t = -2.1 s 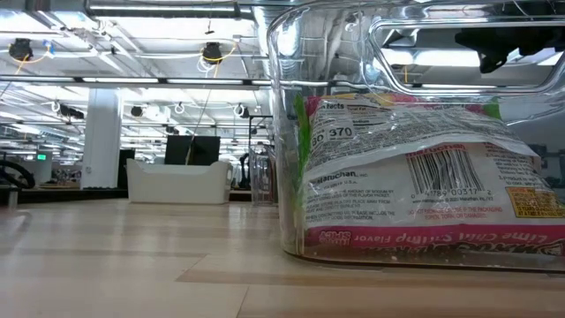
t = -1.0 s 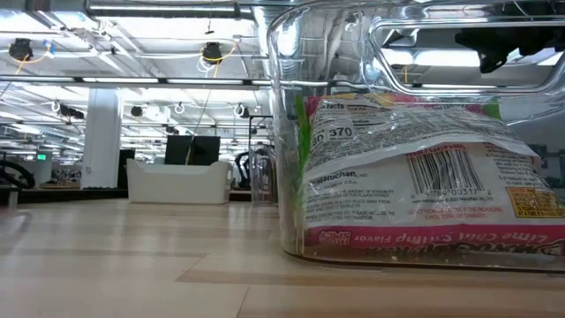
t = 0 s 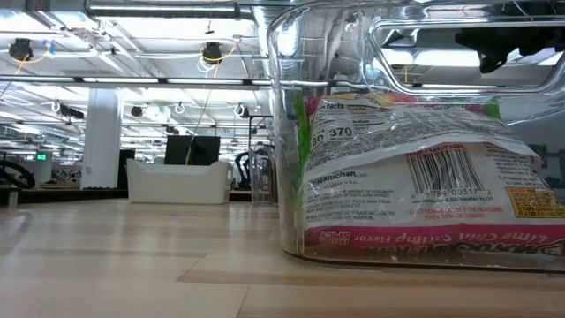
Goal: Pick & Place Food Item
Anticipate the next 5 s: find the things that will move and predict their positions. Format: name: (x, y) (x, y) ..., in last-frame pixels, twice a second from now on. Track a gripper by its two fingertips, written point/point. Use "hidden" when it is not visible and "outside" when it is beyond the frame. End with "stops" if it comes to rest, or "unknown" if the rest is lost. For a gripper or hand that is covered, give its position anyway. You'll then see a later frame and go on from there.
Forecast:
metal spoon: hidden hidden hidden hidden hidden hidden hidden hidden (55, 55) (125, 74) (175, 90)
robot's left gripper: outside outside outside outside outside outside outside outside (77, 75)/(72, 75) (152, 96)/(149, 96) (170, 104)/(168, 105)

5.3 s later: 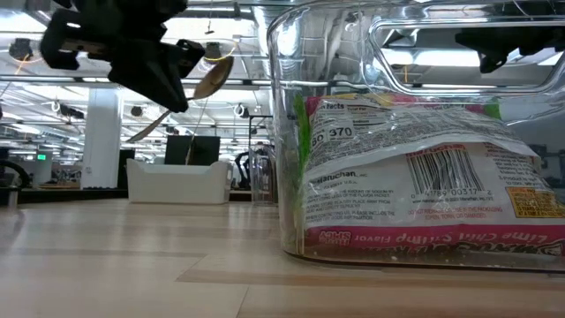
metal spoon: (186, 98) (209, 109) (215, 116) (215, 125) (201, 137) (192, 149) (188, 160) hidden hidden hidden hidden
robot's left gripper: (184, 110)/(182, 111) (209, 116)/(208, 117) (214, 123)/(213, 123) (219, 128)/(219, 128) (204, 138)/(204, 138) (194, 152)/(194, 152) (189, 167)/(189, 167) (185, 180)/(185, 180) (185, 180)/(185, 181) (186, 177)/(187, 179) (193, 148)/(193, 149)

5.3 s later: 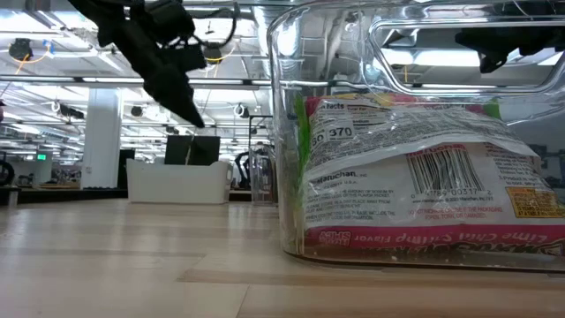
robot's left gripper: (203, 128)/(202, 128) (207, 99)/(203, 97) (216, 84)/(212, 82) (222, 76)/(221, 73) (225, 70)/(225, 70) (237, 52)/(237, 51) (249, 27)/(249, 26) (252, 16)/(252, 15) stops
robot's right gripper: (463, 34)/(457, 40) (463, 34)/(457, 40) (463, 34)/(457, 40) (463, 34)/(457, 40) (463, 34)/(457, 40) (463, 34)/(457, 40) (463, 34)/(457, 40) (459, 6)/(453, 13) (443, 27)/(443, 34) (461, 67)/(463, 72) (457, 80)/(458, 85)

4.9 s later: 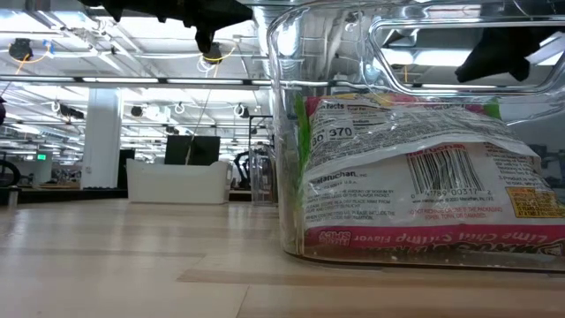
robot's right gripper: (457, 76)/(459, 81) (426, 65)/(425, 71) (413, 119)/(414, 124) (424, 159)/(426, 162) (430, 187)/(432, 189) (421, 181)/(423, 184) (421, 186)/(421, 190) (425, 202)/(426, 205) (424, 206)/(424, 207) (427, 207)/(427, 207) (422, 171)/(422, 171)

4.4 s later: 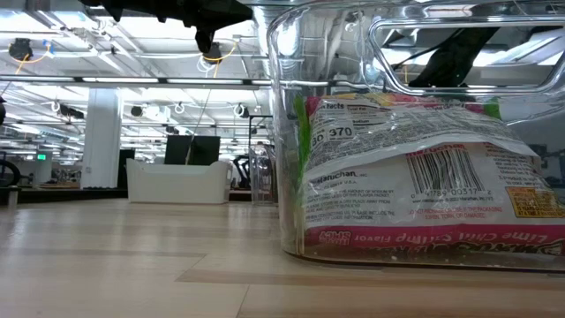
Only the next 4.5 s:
blue ramen packet: hidden hidden hidden hidden hidden (468, 5) (479, 10) (491, 28) (488, 47) (475, 62)
robot's right gripper: (425, 207)/(425, 207) (423, 181)/(423, 181) (423, 133)/(423, 133) (424, 95)/(424, 95) (416, 46)/(416, 46) outside outside outside outside outside

